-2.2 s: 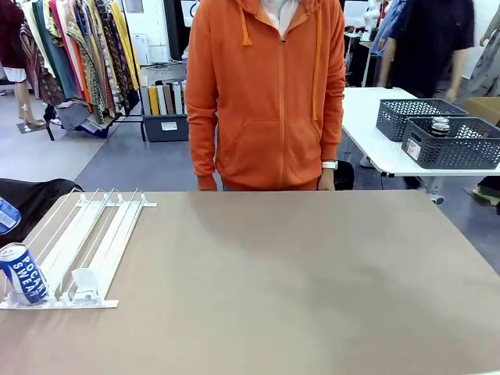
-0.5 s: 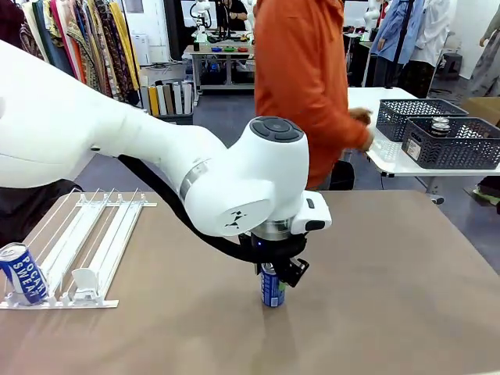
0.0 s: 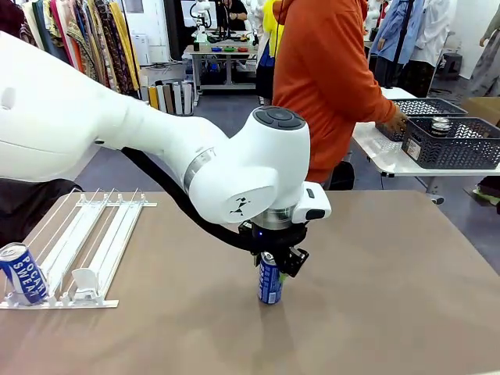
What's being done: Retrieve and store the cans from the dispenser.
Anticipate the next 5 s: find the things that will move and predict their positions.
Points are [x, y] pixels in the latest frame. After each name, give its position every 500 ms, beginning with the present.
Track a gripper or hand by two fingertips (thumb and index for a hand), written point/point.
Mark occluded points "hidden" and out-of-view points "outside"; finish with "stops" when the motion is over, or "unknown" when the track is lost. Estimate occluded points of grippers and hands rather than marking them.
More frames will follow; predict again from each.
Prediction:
blue Pocari Sweat can: [270, 278] [268, 279] [268, 279] [268, 279] [268, 279] [268, 279] [268, 279] [268, 279] [268, 279] [270, 279] [391, 186]
dark gray plastic basket: [420, 120] [441, 64] [441, 147] [412, 232] [417, 236] stops
hand on the left: [407, 117]/[406, 127] [426, 73]/[430, 80] [390, 133]/[397, 145] [355, 177]/[352, 198] [316, 169]/[321, 184] outside outside outside [252, 204]/[247, 212] [287, 268]/[272, 278] [393, 162]/[402, 184]
hand on the right: outside [391, 65]/[401, 66] [407, 116]/[413, 113] [409, 185]/[418, 183] [385, 162]/[397, 173] [356, 177]/[365, 188] [327, 192]/[332, 203] [316, 197]/[321, 207] [328, 194]/[332, 204] [343, 189]/[347, 199] outside
robot's left gripper: [282, 278]/[261, 263] [290, 274]/[256, 252] [287, 240]/[246, 227] [200, 154]/[162, 171] [33, 151]/[25, 196] [8, 167]/[9, 214] [7, 163]/[7, 210] [7, 163]/[6, 210] [25, 196]/outside outside outside

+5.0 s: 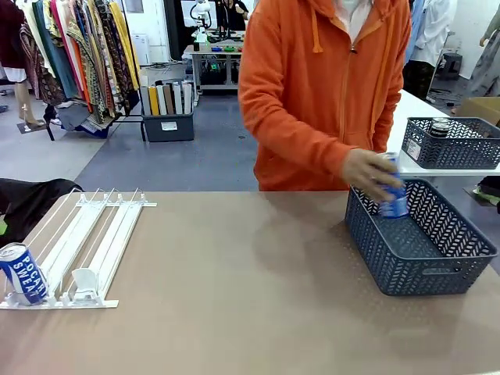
blue Pocari Sweat can: [391, 186] [411, 210] stops
blue Pocari Sweat can: [23, 274] [23, 274] [23, 274] [23, 274] [24, 274] [23, 272] [15, 249] [2, 203] [34, 193] [118, 190] [202, 187]
hand on the left: [393, 162]/[402, 184] [422, 192]/[431, 202] [389, 182]/[382, 194] [252, 176]/[249, 184] [211, 199]/[206, 209] [210, 198]/[205, 209] outside outside outside outside outside
hand on the right: outside outside outside [320, 197]/[325, 207] [301, 194]/[307, 205] [297, 194]/[302, 205] [296, 196]/[300, 207] [298, 193]/[303, 204] [302, 193]/[307, 204] [312, 194]/[316, 205] [322, 195]/[326, 206]
robot's left gripper: outside [37, 240]/outside [44, 257]/outside [42, 258]/outside [35, 262]/[0, 266] [32, 263]/[2, 266] [20, 238]/outside outside outside [28, 150]/outside [202, 175]/[176, 172]

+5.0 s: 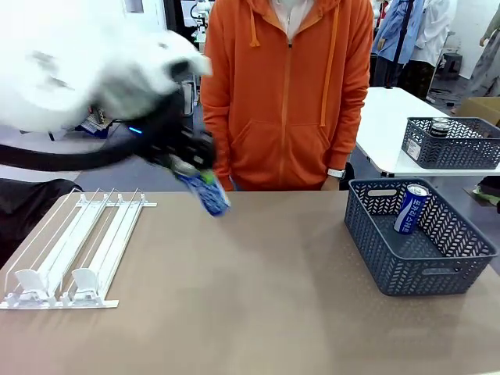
blue Pocari Sweat can: [202, 187] [224, 222] [247, 258] [260, 279] [260, 278] [260, 278] [263, 277] [384, 180] [386, 214] stops
hand on the left: outside outside outside outside outside outside [272, 242]/[258, 261] [387, 159]/[391, 175] [401, 197]/[403, 208] [291, 172]/[290, 177] [272, 174]/[269, 178]
hand on the right: [322, 195]/[326, 206] [329, 195]/[333, 206] [337, 195]/[341, 206] [338, 195]/[342, 206] [331, 195]/[335, 205] [323, 194]/[328, 204] [321, 190]/[326, 201] [324, 190]/[328, 200] [330, 191]/[335, 200] [346, 193]/[350, 203] [344, 195]/[348, 205]
robot's left gripper: [202, 175]/[176, 172] [272, 252]/[250, 237] [272, 277]/[253, 260] [270, 279]/[250, 264] [276, 272]/[247, 252] [270, 195]/[228, 181] [125, 124]/[96, 148] [27, 147]/[40, 187] stops

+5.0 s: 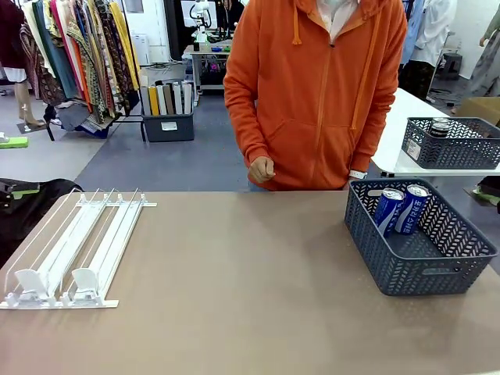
blue Pocari Sweat can: [411, 209] [411, 209] [411, 209] [394, 190] [382, 134] [401, 91] hidden hidden hidden [403, 113] [403, 113]
blue Pocari Sweat can: [387, 213] [387, 213] [387, 213] [374, 193] [373, 136] [399, 97] [400, 108] [402, 118] stops
dark gray plastic basket: [417, 236] [417, 236] [417, 236] [403, 214] [401, 148] [426, 98] [426, 109] [426, 120] stops
hand on the left: [272, 174]/[269, 178] [321, 183]/[320, 198] [351, 190]/[353, 215] [355, 180]/[361, 201] [375, 130]/[384, 139] [416, 83]/[428, 88] [421, 88]/[431, 94] [427, 93]/[434, 99] [321, 151]/[322, 160] [239, 197]/[234, 208] [248, 196]/[244, 207]
hand on the right: [344, 195]/[348, 205] [391, 174]/[406, 180] [418, 182]/[435, 191] [405, 169]/[421, 177] [380, 113]/[394, 118] [389, 73]/[403, 77] [391, 78]/[403, 85] [393, 84]/[403, 93] [350, 141]/[357, 151] [320, 188]/[324, 198] [337, 193]/[341, 203]

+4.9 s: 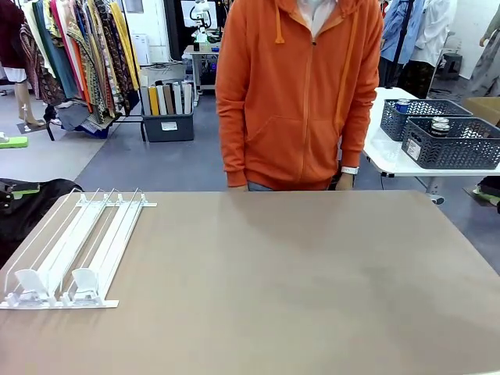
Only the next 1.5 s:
hand on the right: [337, 192]/[341, 203] [337, 194]/[341, 204] [331, 193]/[335, 204] [312, 191]/[316, 202]

